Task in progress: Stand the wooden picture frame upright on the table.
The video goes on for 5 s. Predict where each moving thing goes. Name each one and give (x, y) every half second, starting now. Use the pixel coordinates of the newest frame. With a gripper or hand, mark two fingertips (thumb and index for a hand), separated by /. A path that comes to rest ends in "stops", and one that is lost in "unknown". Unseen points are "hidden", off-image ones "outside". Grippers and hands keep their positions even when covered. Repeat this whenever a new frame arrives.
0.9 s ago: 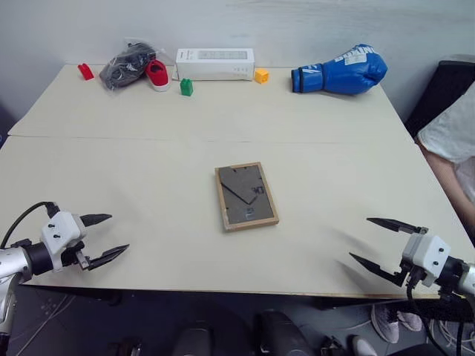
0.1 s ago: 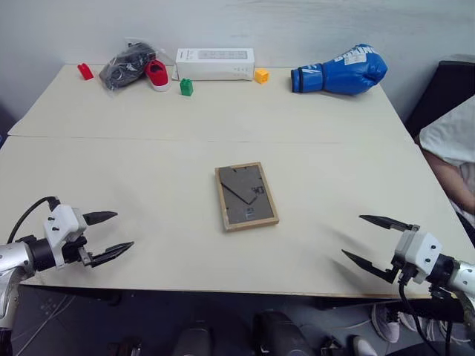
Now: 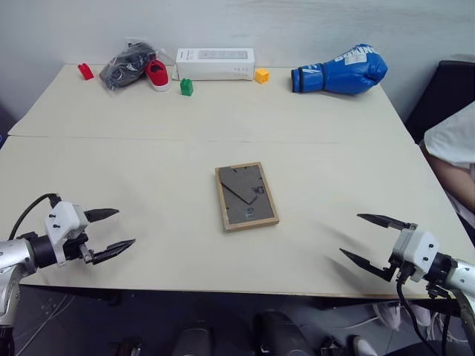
wooden picture frame: (246, 197) (248, 195) (245, 199) (244, 204) (248, 204) (250, 201) (238, 184) (238, 202) (239, 212) stops
left gripper: (120, 211)/(136, 240) (196, 196)/(198, 204) (216, 203)/(216, 207) (195, 209)/(194, 212) (226, 205)/(222, 213) (239, 201)/(234, 210) (224, 184)/(221, 195) (223, 200)/(218, 209) (226, 211)/(221, 218) stops
right gripper: (356, 215)/(339, 248) (302, 201)/(299, 208) (276, 209)/(276, 212) (289, 207)/(289, 210) (277, 201)/(277, 204) (274, 200)/(274, 202) (294, 197)/(290, 212) (279, 179)/(274, 202) (278, 149)/(272, 174) (281, 150)/(275, 176) (283, 160)/(279, 187)
human hand: outside outside outside outside outside outside outside (474, 168)/(470, 178) (430, 146)/(419, 159) (436, 155)/(427, 172) (457, 173)/(452, 193)

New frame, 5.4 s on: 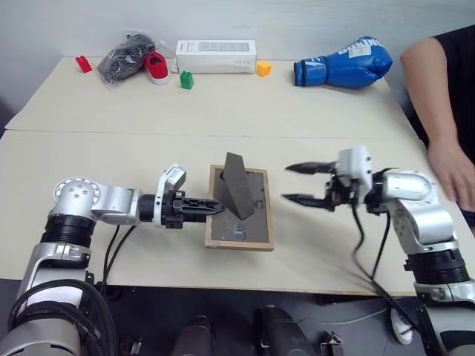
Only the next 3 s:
wooden picture frame: (240, 207) (245, 201) (247, 186) (257, 163) (265, 156) (266, 153) (269, 146)
left gripper: (225, 208)/(220, 217) (229, 202)/(224, 212) (207, 179)/(201, 188) (181, 173)/(182, 200) (175, 184)/(181, 222) (171, 191)/(177, 227) (157, 199)/(166, 234)
right gripper: (285, 168)/(281, 196) (275, 171)/(275, 195) (260, 169)/(265, 189) (268, 165)/(267, 179) (285, 163)/(275, 179) (304, 162)/(290, 184) (332, 170)/(317, 195)
human hand: (474, 188)/(473, 211) (474, 193)/(467, 211) (460, 192)/(452, 205) outside outside outside outside

